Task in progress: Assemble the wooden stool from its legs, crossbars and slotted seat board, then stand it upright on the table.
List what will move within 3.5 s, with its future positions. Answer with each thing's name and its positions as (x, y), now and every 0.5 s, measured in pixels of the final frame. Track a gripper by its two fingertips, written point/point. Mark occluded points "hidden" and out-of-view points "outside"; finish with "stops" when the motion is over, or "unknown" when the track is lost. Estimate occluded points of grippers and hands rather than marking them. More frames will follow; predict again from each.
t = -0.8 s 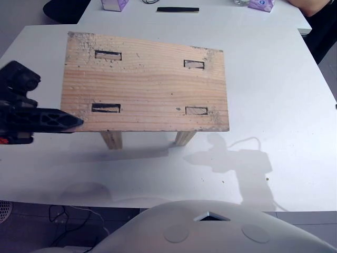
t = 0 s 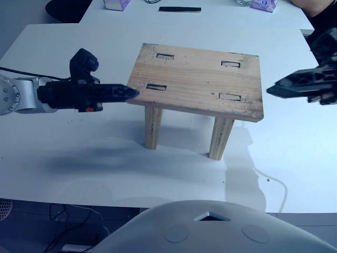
wooden stool: (194, 93) (194, 90) (193, 86) (193, 83) stops
left gripper: (140, 93)/(134, 96) (130, 91)/(118, 92) (121, 89)/(102, 87) (112, 86)/(86, 82) (50, 46)/(15, 37) outside outside (124, 80)/(100, 76)
right gripper: (266, 91)/(275, 84) (274, 70)/(285, 60) (281, 50)/(295, 36) (288, 29)/(305, 13) outside outside outside (256, 109)/(272, 108)

